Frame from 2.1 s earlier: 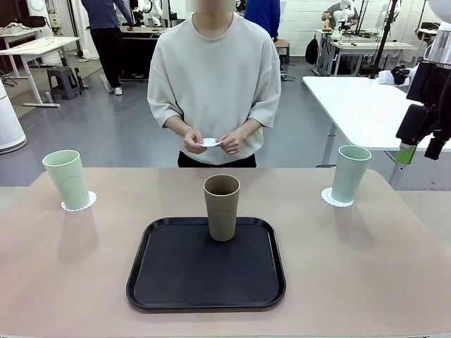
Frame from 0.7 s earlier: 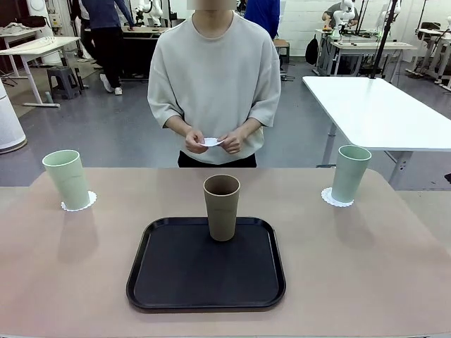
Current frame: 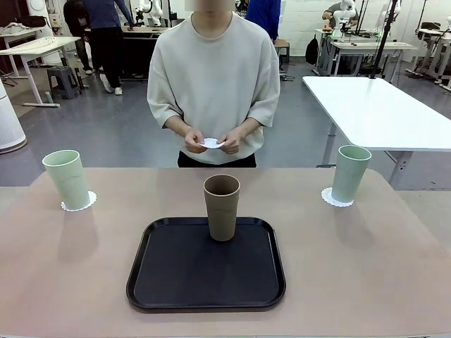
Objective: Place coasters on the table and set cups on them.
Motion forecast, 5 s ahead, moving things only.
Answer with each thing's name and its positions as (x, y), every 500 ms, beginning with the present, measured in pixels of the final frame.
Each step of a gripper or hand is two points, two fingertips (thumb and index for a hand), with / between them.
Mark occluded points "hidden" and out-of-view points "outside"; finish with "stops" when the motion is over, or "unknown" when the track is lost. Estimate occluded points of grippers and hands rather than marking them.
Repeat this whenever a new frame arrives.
white paper coaster: (211, 143) (210, 144) (211, 155) (212, 179) (212, 192) stops
hand on the left: (203, 143)/(206, 148) (202, 143)/(205, 148) (205, 144)/(207, 149) (209, 144)/(211, 150) (211, 143)/(212, 151) (208, 139)/(207, 152) (200, 142)/(200, 156) (203, 146)/(201, 159) (195, 162)/(192, 173) (181, 175)/(178, 186) (182, 176)/(180, 188)
hand on the right: (217, 142)/(218, 147) (215, 144)/(218, 149) (217, 155)/(218, 160) (220, 175)/(223, 181) (218, 177)/(223, 185) (198, 140)/(194, 152) (190, 145)/(187, 157) (193, 149)/(190, 161) (221, 163)/(221, 174) (252, 175)/(253, 186) (259, 176)/(261, 188)
robot's left gripper: outside outside outside outside outside outside outside outside (38, 150)/(28, 151) (78, 163)/(66, 152) (115, 184)/(107, 165)

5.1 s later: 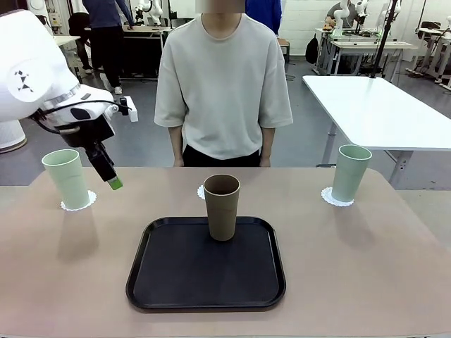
robot's left gripper: (118, 188)/(110, 168) (117, 187)/(110, 168) (117, 187)/(110, 168) (125, 183)/(120, 163) (155, 176)/(153, 156) (167, 193)/(170, 173) (164, 197)/(169, 176) (169, 195)/(174, 174) (182, 208)/(188, 187) (188, 222)/(195, 199) (194, 214)/(198, 193)

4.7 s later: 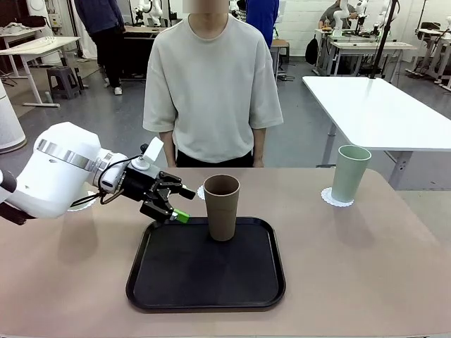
brown cup: (222, 207) (222, 207) (222, 207) (222, 207) (222, 207) (222, 207) (222, 207) (222, 207) (222, 207) (221, 204) (220, 198)
robot's left gripper: (189, 220)/(195, 197) (198, 215)/(202, 194) (203, 211)/(206, 192) (204, 213)/(208, 194) (204, 213)/(208, 195) (206, 214)/(211, 194) (208, 217)/(214, 197) (212, 220)/(221, 199) (218, 224)/(227, 203) (225, 223)/(231, 210) (222, 225)/(230, 207)

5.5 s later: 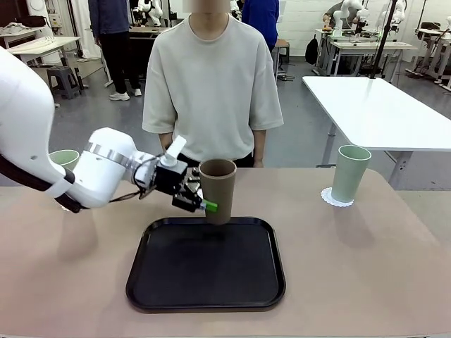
brown cup: (218, 191) (205, 154) (203, 146) (205, 147) (210, 150) (210, 154) (211, 159) (212, 163) (213, 166) stops
robot's left gripper: (218, 210)/(227, 192) (206, 168)/(210, 153) (205, 161)/(208, 149) (206, 161)/(210, 149) (212, 162)/(216, 151) (212, 167)/(216, 156) (212, 172)/(217, 160) (212, 175)/(217, 163) (214, 180)/(219, 168) stops

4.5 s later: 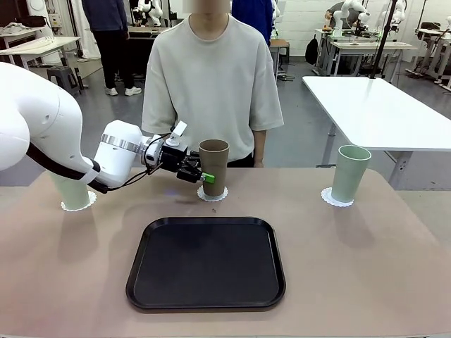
robot's left gripper: (215, 180)/(220, 168) (214, 183)/(219, 171) (213, 183)/(219, 169) (212, 184)/(218, 169) (207, 184)/(213, 170) (191, 185)/(198, 171) (157, 178)/(167, 163) (140, 161)/(141, 144) (162, 145)/(144, 135) (162, 148)/(144, 138) (161, 149)/(141, 139)

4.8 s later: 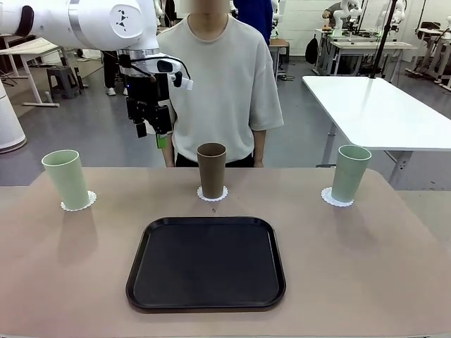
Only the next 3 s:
robot's left gripper: (162, 147)/(144, 137) (145, 174)/(120, 171) (56, 157)/(36, 171) outside outside stops

